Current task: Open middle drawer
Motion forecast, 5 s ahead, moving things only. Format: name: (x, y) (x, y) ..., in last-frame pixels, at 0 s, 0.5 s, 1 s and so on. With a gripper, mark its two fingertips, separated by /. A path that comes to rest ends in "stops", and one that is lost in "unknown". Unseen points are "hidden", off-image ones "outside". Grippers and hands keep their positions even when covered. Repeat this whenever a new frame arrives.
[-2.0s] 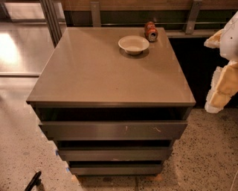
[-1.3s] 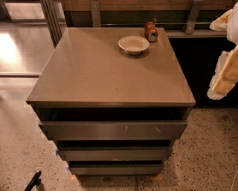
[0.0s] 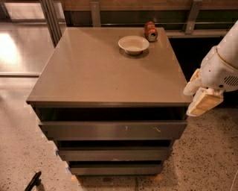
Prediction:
robot gripper: (185, 93)/(189, 114) (188, 97)/(191, 112) (192, 102)/(193, 110) (193, 108)/(194, 111) (190, 116)/(191, 119) (185, 126)/(186, 129) (181, 132)/(182, 136) (173, 135)/(174, 138) (167, 135)/(168, 139) (169, 137)/(170, 140) (170, 145)/(171, 149)

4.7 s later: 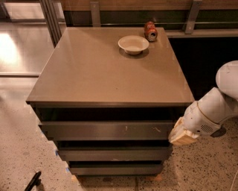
robot gripper: (169, 138)/(170, 141) (171, 149)/(172, 152) (171, 155)/(172, 159) (167, 158)/(169, 161) (160, 153)/(161, 156) (161, 153)/(162, 156) (160, 157)/(161, 160) (158, 161)/(160, 164) (156, 161)/(157, 164) (152, 162)/(152, 165) (147, 163)/(148, 166)

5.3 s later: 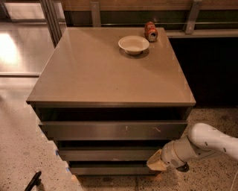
robot gripper: (147, 163)/(148, 166) (144, 162)/(145, 164) (143, 161)/(144, 163) (142, 160)/(143, 162) (141, 159)/(142, 162) (142, 158)/(142, 163) (144, 154)/(141, 168) (149, 144)/(142, 176) (145, 142)/(137, 172) (146, 144)/(139, 174) (147, 145)/(141, 176)

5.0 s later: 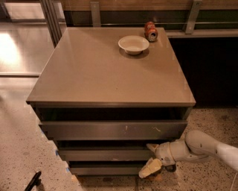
robot gripper: (147, 145)/(141, 176) (147, 143)/(141, 172) (146, 143)/(140, 170) (149, 147)/(145, 176) (150, 147)/(146, 178) (150, 145)/(144, 177) (151, 144)/(143, 178) (150, 144)/(143, 178) (147, 143)/(139, 177) (143, 141)/(134, 173) (142, 139)/(131, 171)

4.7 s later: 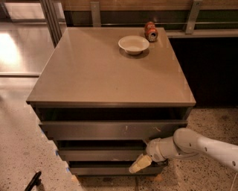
gray metal drawer: (115, 152) (115, 152) (115, 152) (115, 153) (115, 154) (115, 154) (114, 155) (114, 156) (114, 156) (114, 157) (114, 158)
robot gripper: (142, 140)/(131, 171) (142, 139)/(130, 171) (142, 141)/(130, 173) (142, 143)/(131, 176) (142, 145)/(133, 178) (142, 145)/(133, 178) (143, 147)/(134, 180) (144, 148)/(135, 180) (143, 145)/(132, 176) (143, 149)/(134, 181) (143, 153)/(136, 185)

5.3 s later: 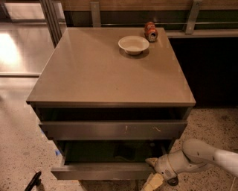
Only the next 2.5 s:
gray metal drawer: (114, 161) (114, 161) (113, 162) (113, 164) (113, 167) (113, 170)
robot gripper: (146, 160)/(141, 190) (146, 160)/(143, 190) (147, 163)/(144, 190) (149, 166)/(149, 190) (151, 171)/(153, 190) (153, 178)/(156, 190)

